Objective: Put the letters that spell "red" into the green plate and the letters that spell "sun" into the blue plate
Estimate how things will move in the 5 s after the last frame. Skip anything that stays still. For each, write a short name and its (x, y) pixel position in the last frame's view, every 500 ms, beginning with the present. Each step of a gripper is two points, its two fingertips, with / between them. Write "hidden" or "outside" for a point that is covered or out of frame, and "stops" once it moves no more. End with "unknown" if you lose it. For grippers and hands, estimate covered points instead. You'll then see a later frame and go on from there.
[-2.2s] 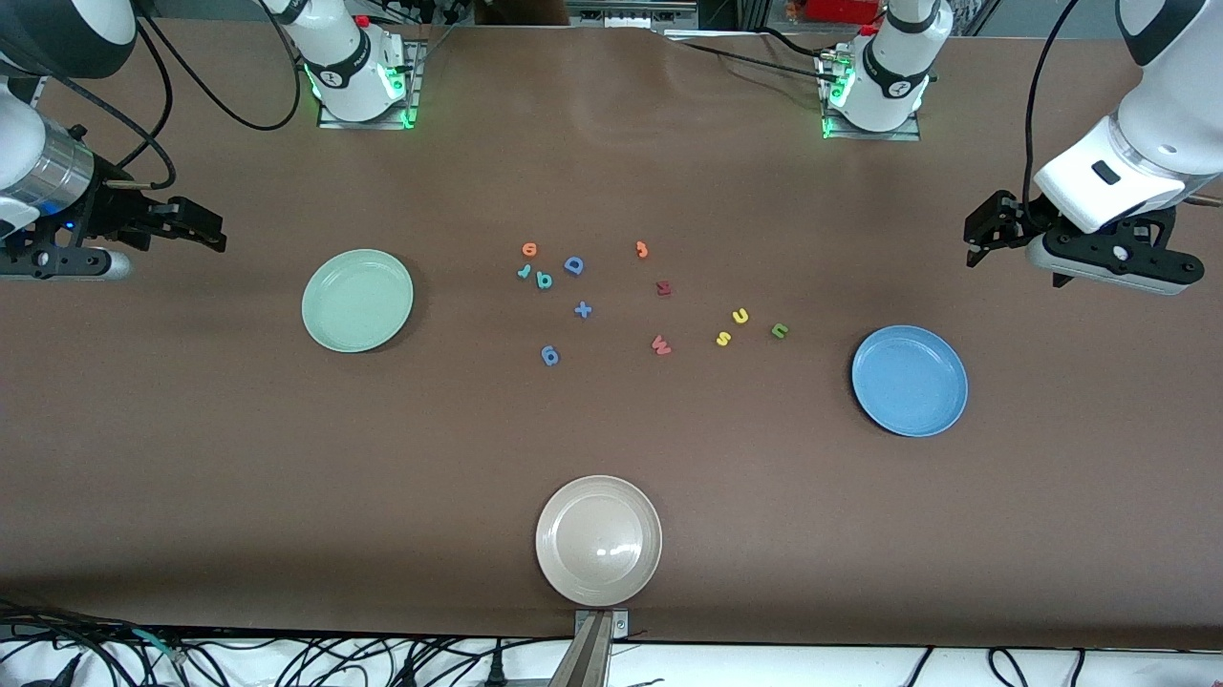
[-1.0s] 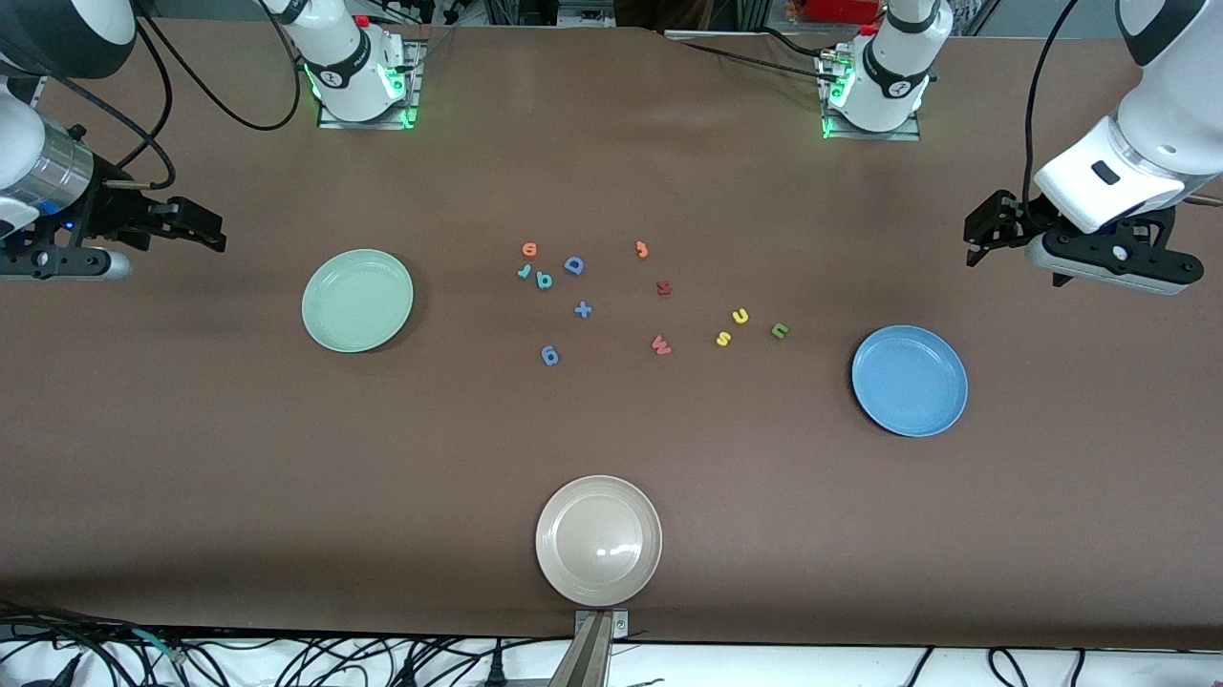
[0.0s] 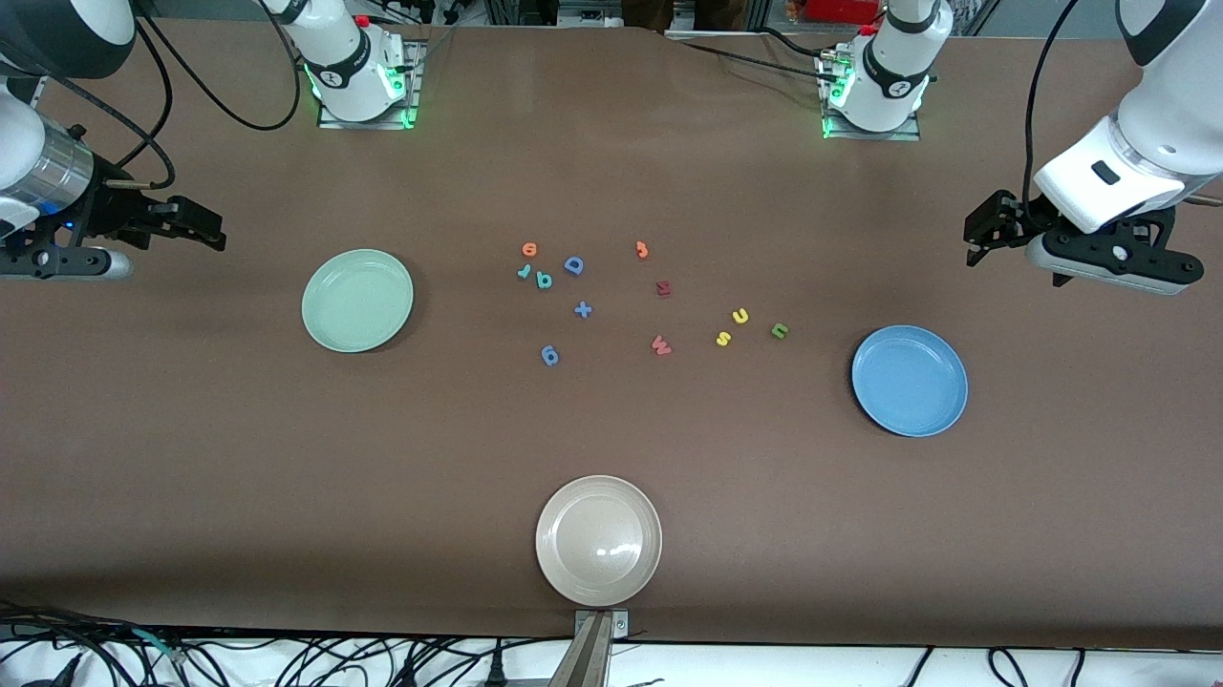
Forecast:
robot's left gripper: (972, 259)/(1051, 278) (972, 259)/(1051, 278) (972, 259)/(1051, 278) (961, 258)/(1040, 276) (956, 262)/(1033, 280) (956, 262)/(1034, 280) (956, 262)/(1033, 280) (956, 262)/(1034, 280) (956, 262)/(1034, 280) (953, 263)/(1030, 281) (876, 280)/(943, 301)
robot's right gripper: (152, 244)/(221, 245) (152, 243)/(221, 245) (164, 241)/(232, 241) (262, 239)/(325, 251) (358, 248)/(415, 269) (439, 260)/(492, 280) (469, 246)/(519, 262) (480, 244)/(526, 259) (493, 243)/(537, 259) (503, 238)/(544, 255) (511, 242)/(544, 256)

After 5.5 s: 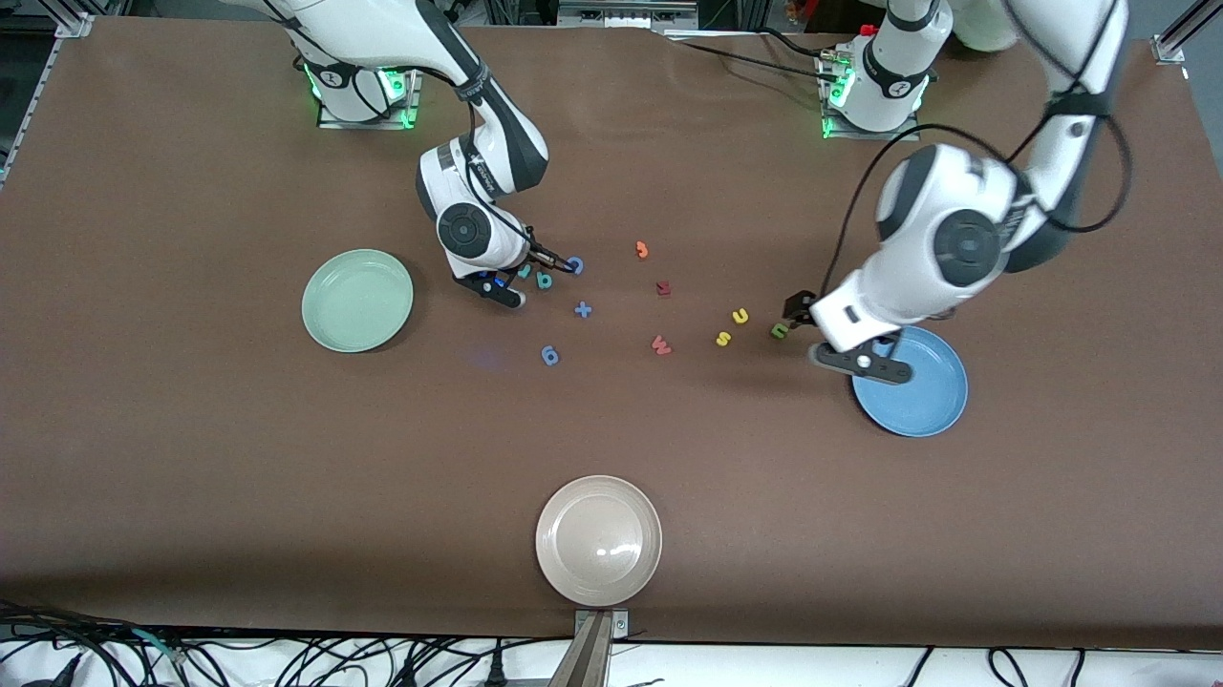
robot's left gripper: (797, 321)/(852, 336) (734, 323)/(784, 333) (716, 332)/(763, 341) (704, 329)/(744, 337) (719, 337)/(734, 340) (745, 340)/(757, 341) (800, 356)/(813, 357) (870, 370)/(884, 372) (897, 374)/(916, 377) (889, 376)/(943, 384) (875, 366)/(933, 376)
robot's right gripper: (520, 245)/(544, 256) (522, 247)/(545, 257) (530, 250)/(542, 255) (522, 247)/(534, 253) (450, 246)/(464, 252) (355, 262)/(370, 266) (325, 273)/(339, 276) (320, 276)/(334, 279) (320, 275)/(341, 279) (310, 277)/(353, 284) (351, 271)/(394, 285)

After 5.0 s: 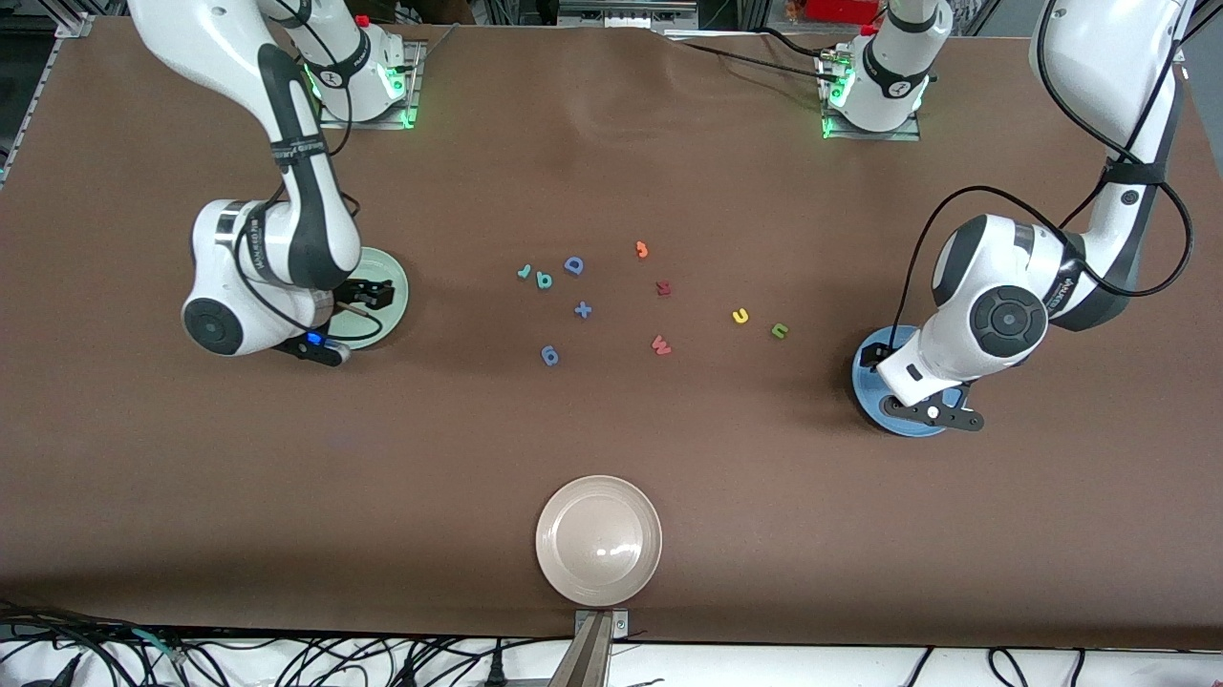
robot's left gripper: (875, 366)/(932, 376) (870, 364)/(927, 376) (816, 354)/(872, 363) (747, 334)/(797, 339) (716, 317)/(762, 316) (726, 316)/(750, 315) (730, 316)/(745, 314) (788, 318)/(804, 317) (859, 347)/(875, 347) (871, 364)/(888, 364) (860, 367)/(909, 369)
robot's right gripper: (345, 272)/(387, 285) (425, 256)/(471, 279) (485, 254)/(528, 279) (493, 260)/(532, 284) (499, 257)/(532, 278) (509, 255)/(540, 275) (515, 255)/(539, 271) (517, 257)/(537, 270) (518, 259)/(535, 271) (516, 265)/(533, 277) (522, 269)/(529, 273)

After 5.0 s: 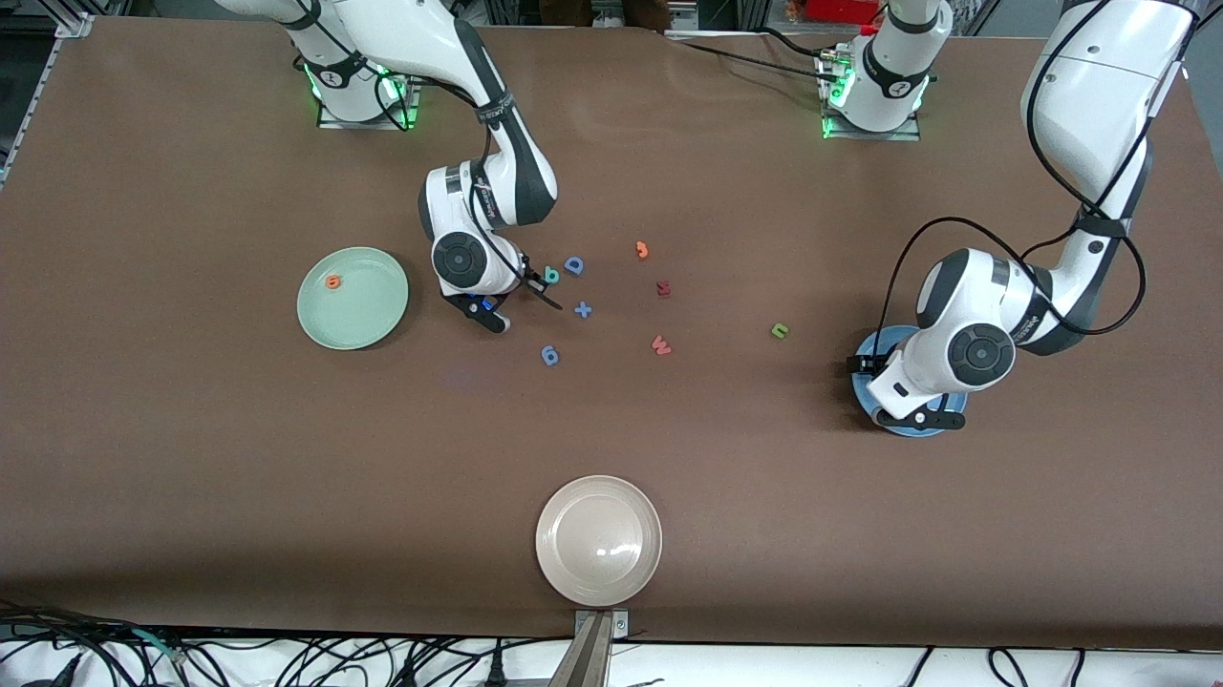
green letter n: (778, 330) (778, 330) (778, 330) (778, 330) hidden hidden hidden hidden (908, 359) stops
robot's left gripper: (860, 367)/(910, 369) (839, 367)/(892, 371) (823, 365)/(876, 368) (768, 347)/(819, 345) (750, 331)/(796, 326) (760, 327)/(785, 324) (767, 328)/(784, 326) (847, 343)/(865, 342) (905, 348)/(925, 349) (895, 352)/(946, 354) (907, 346)/(966, 351)
robot's right gripper: (522, 269)/(529, 273) (509, 270)/(515, 275) (431, 266)/(439, 270) (373, 269)/(381, 272) (353, 263)/(361, 265) (345, 263)/(353, 265) (352, 264)/(359, 266) (345, 262)/(369, 268) (352, 262)/(399, 276) (435, 252)/(480, 274) (508, 252)/(548, 279)

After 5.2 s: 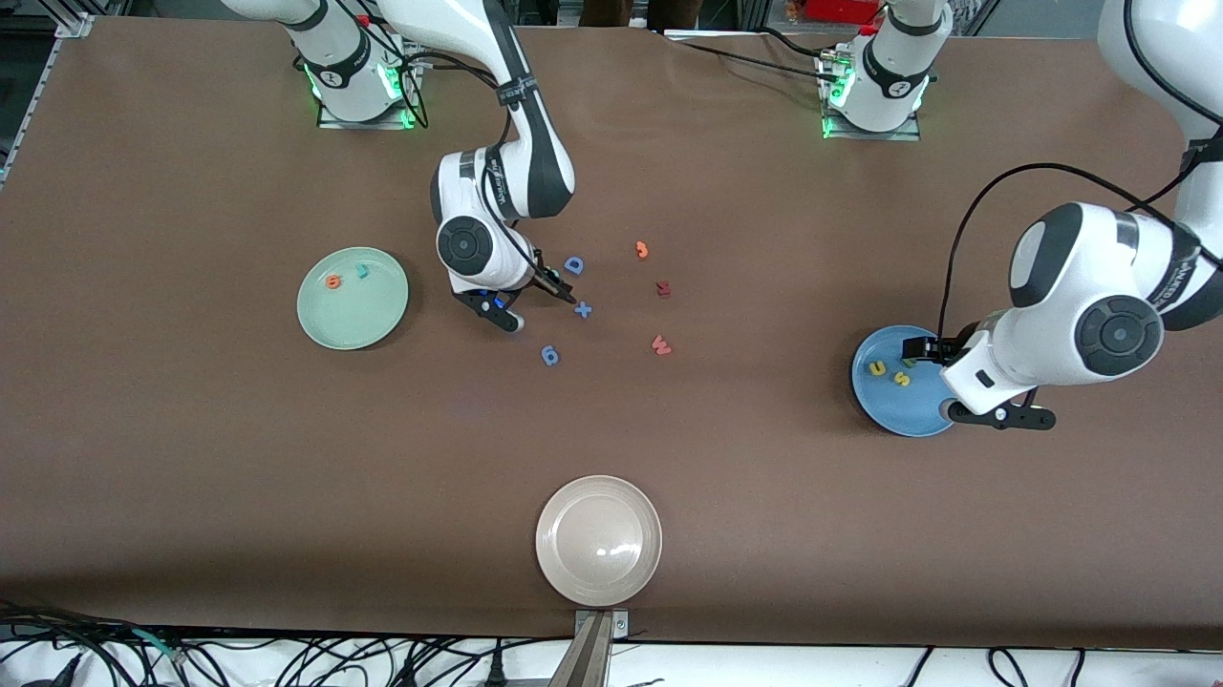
robot's left gripper: (913, 352)/(974, 357) (938, 357)/(1006, 363) (970, 312)/(1048, 319) (968, 290)/(1045, 298) (968, 276)/(1045, 285) (967, 265)/(1044, 275) stops
robot's right gripper: (520, 260)/(560, 285) (530, 259)/(568, 284) (537, 263)/(563, 281) (539, 266)/(562, 281) (541, 269)/(563, 284) (545, 270)/(564, 282) (550, 272)/(562, 279) (522, 270)/(534, 278) (434, 266)/(448, 273) (354, 280)/(369, 285) (341, 295)/(355, 298)

